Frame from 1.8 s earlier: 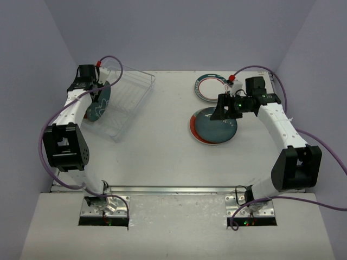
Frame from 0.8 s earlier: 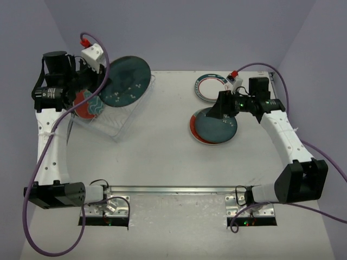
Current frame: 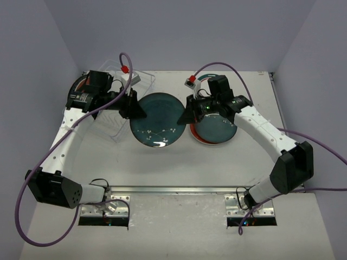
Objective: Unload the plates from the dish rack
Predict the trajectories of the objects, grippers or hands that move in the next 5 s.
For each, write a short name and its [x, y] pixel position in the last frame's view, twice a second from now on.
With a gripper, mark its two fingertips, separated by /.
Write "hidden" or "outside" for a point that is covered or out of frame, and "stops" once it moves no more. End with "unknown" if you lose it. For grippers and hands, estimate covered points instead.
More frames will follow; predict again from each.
dark teal plate with small blossoms: [158, 120] [192, 118] [215, 120] stops
robot's left gripper: [147, 114]/[147, 115] [135, 97]/[149, 106] [131, 93]/[146, 102] [130, 93]/[145, 102] [128, 93]/[144, 102] [123, 87]/[141, 96] [74, 70]/[88, 73] [76, 83]/[82, 85] [79, 86]/[83, 87] [81, 89]/[83, 90] [83, 93]/[84, 93]
robot's right gripper: [178, 122]/[178, 122] [216, 117]/[216, 117] [228, 130]/[228, 130] [225, 134]/[225, 134] [224, 130]/[226, 132] [235, 117]/[248, 120] [233, 119]/[248, 118] [219, 124]/[234, 120] [218, 126]/[232, 122] stops

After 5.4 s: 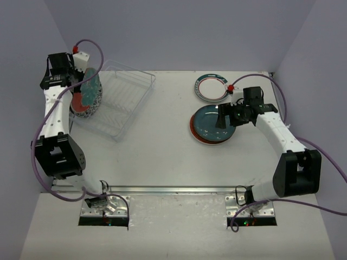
red plate with teal flower: [86, 90] [120, 95] [144, 106] [159, 118] [179, 116] [209, 117] [217, 120] stops
robot's left gripper: [77, 85]/[77, 85] [103, 74]/[104, 75] [139, 107]/[139, 107] [147, 110]/[147, 110] [144, 104]/[153, 111] [142, 100]/[153, 107] [138, 99]/[151, 105] [131, 97]/[144, 100] [103, 87]/[122, 87] [83, 84]/[93, 86] [82, 107]/[90, 108]
robot's right gripper: [216, 126]/[230, 123] [211, 122]/[224, 119] [191, 124]/[199, 117] [179, 121]/[182, 119] [189, 123]/[189, 123] [232, 122]/[232, 122] [231, 126]/[231, 126] [226, 120]/[233, 127] [226, 123]/[242, 126] [217, 120]/[234, 118] [206, 124]/[222, 119]

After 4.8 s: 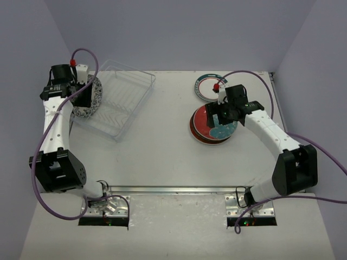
cream plate with blue floral rim: [87, 96] [87, 96] [87, 96] [87, 96] [87, 96] [87, 96] [87, 94] [88, 92] [88, 92] [86, 92] [85, 81]
robot's left gripper: [81, 102]/[90, 103] [76, 106]/[87, 107] [74, 106]/[84, 106] [69, 104]/[80, 104] [71, 103]/[82, 104] [71, 100]/[82, 101] [71, 93]/[81, 95] [74, 90]/[77, 91] [75, 90]/[75, 90] [73, 90]/[73, 90] [67, 73]/[67, 73]
robot's right gripper: [207, 124]/[224, 119] [206, 130]/[222, 125] [205, 130]/[221, 125] stops

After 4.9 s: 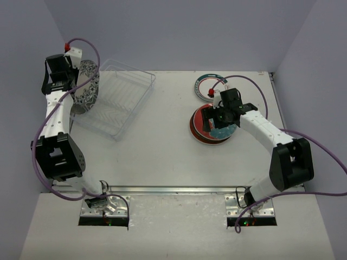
cream plate with blue floral rim: [85, 83] [84, 73] [107, 88] [119, 92] [129, 101] [135, 108] [158, 113] [209, 114] [216, 123] [218, 119] [220, 121]
robot's left gripper: [68, 78]/[68, 78] [68, 64]/[68, 64] [90, 78]/[90, 78] [101, 82]/[101, 82] [110, 93]/[110, 93] [116, 100]/[116, 100] [113, 103]/[124, 103] [109, 99]/[122, 99] [109, 98]/[122, 98] [109, 98]/[122, 98] [107, 96]/[121, 96]
robot's right gripper: [203, 129]/[219, 125] [201, 128]/[217, 124] [195, 127]/[210, 123] [184, 119]/[195, 119] [169, 109]/[174, 115] [149, 110]/[153, 114] [164, 117]/[164, 117] [227, 115]/[228, 115] [229, 125]/[229, 126] [230, 119]/[230, 119] [230, 118]/[237, 122]

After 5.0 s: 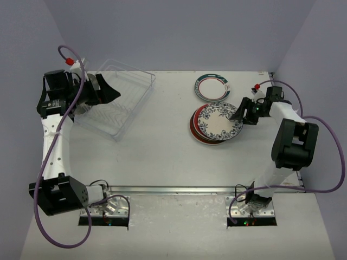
grey plate with reindeer: [83, 94] [83, 94] [83, 94] [83, 94] [84, 94] [84, 94] [79, 82] [117, 83] [162, 124] [169, 117] [219, 106]
robot's left gripper: [106, 94]/[120, 95] [96, 90]/[113, 90] [73, 78]/[91, 82] [68, 77]/[85, 84] [79, 86]/[88, 90] [81, 89]/[82, 90] [74, 75]/[75, 75] [102, 69]/[104, 70] [153, 117]/[154, 117] [153, 113]/[155, 115] [141, 101]/[154, 107]
robot's right gripper: [231, 119]/[238, 122] [227, 119]/[238, 121] [229, 114]/[245, 114] [232, 109]/[249, 107] [230, 111]/[246, 109] [229, 111]/[245, 109] [227, 112]/[243, 109] [219, 111]/[232, 108] [186, 125]/[192, 120] [179, 126]/[180, 126] [228, 118]/[228, 119]

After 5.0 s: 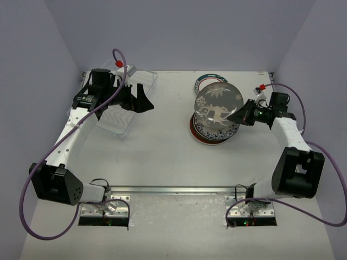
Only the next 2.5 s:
grey plate with reindeer: [219, 106] [217, 116] [220, 118] [217, 120] stops
robot's left gripper: [141, 102]/[154, 107] [140, 101]/[153, 107] [140, 101]/[153, 107] [130, 88]/[146, 95] [116, 89]/[135, 95] [105, 101]/[126, 106]
robot's right gripper: [227, 118]/[227, 118] [227, 127]/[227, 127] [227, 122]/[231, 127] [230, 121]/[245, 124] [230, 115]/[246, 112] [234, 125]/[252, 122]

